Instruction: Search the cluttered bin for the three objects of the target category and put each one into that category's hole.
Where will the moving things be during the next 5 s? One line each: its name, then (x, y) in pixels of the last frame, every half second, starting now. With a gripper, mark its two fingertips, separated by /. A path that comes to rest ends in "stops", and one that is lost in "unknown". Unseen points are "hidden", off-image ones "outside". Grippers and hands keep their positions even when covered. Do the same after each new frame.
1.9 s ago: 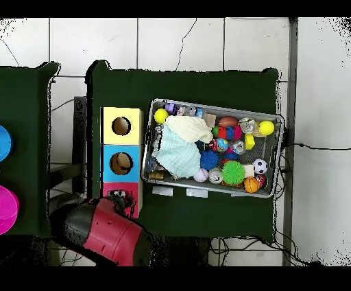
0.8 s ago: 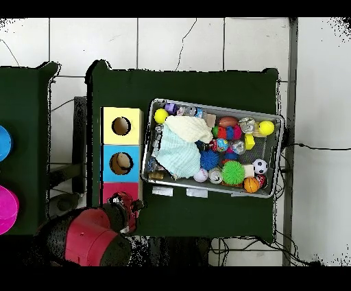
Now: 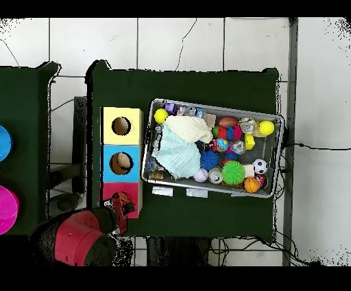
gripper: (136, 206)/(136, 206) (128, 206)/(128, 206) (123, 206)/(123, 206) (126, 204)/(126, 204) (127, 191)/(127, 191) (122, 203)/(122, 203) (124, 214)/(124, 214) (134, 190)/(134, 190) (152, 155)/(152, 155) (154, 130)/(154, 130) (145, 118)/(145, 118)

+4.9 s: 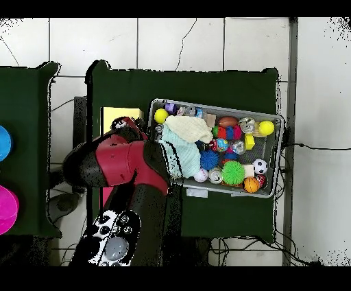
light blue knit hat: (177, 153) (177, 153) (177, 153) (177, 153) (177, 153) (178, 152) (180, 151) (184, 148) (187, 142) (185, 135) (185, 134)
cream knit hat: (190, 128) (190, 128) (190, 128) (190, 128) (190, 128) (190, 128) (190, 128) (191, 128) (195, 122) (199, 114) (198, 114)
gripper: (145, 120)/(145, 120) (155, 112)/(155, 112) (164, 111)/(167, 114) (156, 119)/(164, 126) (149, 136)/(157, 143) (158, 147)/(165, 155) (174, 149)/(180, 157) (179, 141)/(187, 148) (192, 122)/(200, 129) (205, 99)/(214, 107) (225, 107)/(234, 116)

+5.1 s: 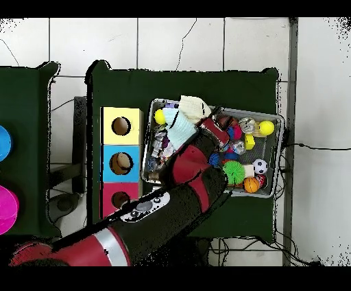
gripper: (225, 111)/(234, 119) (210, 134)/(215, 144) (180, 122)/(185, 133) (154, 116)/(161, 126) (148, 125)/(154, 133) (153, 136)/(159, 144) (165, 142)/(171, 151) (172, 143)/(178, 152) (173, 145)/(178, 153) (168, 160)/(172, 170) (174, 153)/(179, 161)

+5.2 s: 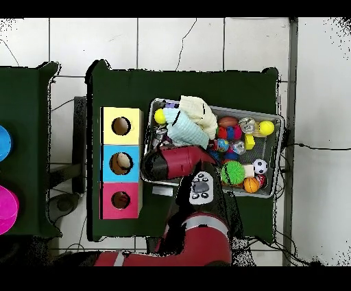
light blue knit hat: (187, 135) (188, 135) (193, 132) (201, 128) (208, 124) (223, 117) (228, 112) stops
cream knit hat: (199, 116) (200, 116) (207, 117) (218, 118) (226, 120) (240, 119) (243, 122) stops
crushed silver can: (247, 125) (248, 125) (249, 125) (251, 125) (255, 124) (260, 125) stops
blue globe ball: (222, 145) (223, 145) (227, 147) (233, 149) (236, 150) (241, 151) (235, 149) (235, 149) hidden hidden hidden
gripper: (173, 143)/(180, 151) (175, 144)/(182, 151) (182, 132)/(190, 138) (189, 119)/(198, 124) (194, 118)/(203, 124) (214, 110)/(223, 117) (232, 111)/(240, 120) (238, 127)/(243, 137) (208, 120)/(213, 131) (173, 114)/(178, 125) (164, 121)/(170, 131)

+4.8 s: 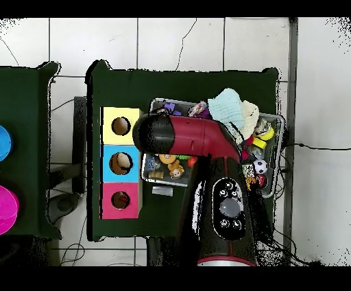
gripper: (166, 117)/(172, 127) (161, 129)/(168, 138) (164, 148)/(171, 156) (173, 160)/(180, 168) (178, 162)/(184, 170) (180, 167)/(186, 174) (173, 167)/(179, 175) (165, 168)/(171, 176) (167, 174)/(167, 174) (166, 174)/(166, 174) (164, 168)/(171, 174)

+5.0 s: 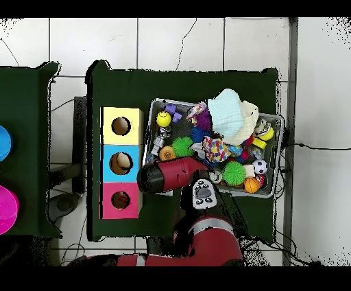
gripper: (164, 168)/(171, 174) (166, 167)/(173, 173) (165, 165)/(173, 172) (172, 171)/(180, 177) (174, 170)/(181, 175) (177, 173)/(178, 173) (177, 174)/(177, 174) (178, 167)/(178, 167) (180, 154)/(180, 154) (161, 153)/(161, 154) (135, 163)/(135, 163)

